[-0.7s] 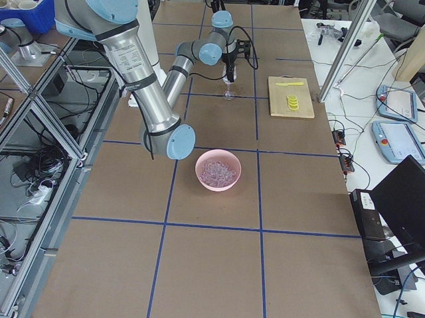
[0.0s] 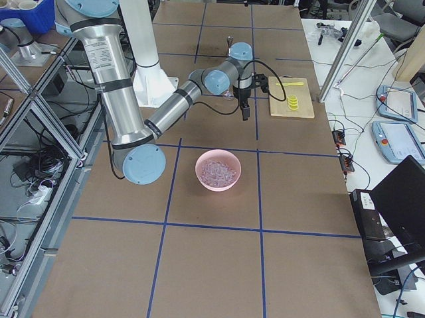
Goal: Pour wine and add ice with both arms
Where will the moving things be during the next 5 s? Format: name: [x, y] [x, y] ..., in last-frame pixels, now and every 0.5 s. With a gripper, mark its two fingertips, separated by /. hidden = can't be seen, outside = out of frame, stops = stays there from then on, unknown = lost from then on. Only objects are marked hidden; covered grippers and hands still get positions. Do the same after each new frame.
robot's left gripper: outside/[248, 5] outside outside outside stops
robot's right gripper: [241, 110]/[246, 124] [246, 149]/[253, 167] [247, 177]/[255, 199] [250, 185]/[255, 208] [248, 186]/[250, 210] [244, 191]/[245, 215] [238, 198]/[238, 223] [236, 203]/[237, 227] [239, 200]/[240, 224] [244, 196]/[246, 221] [246, 197]/[245, 221]

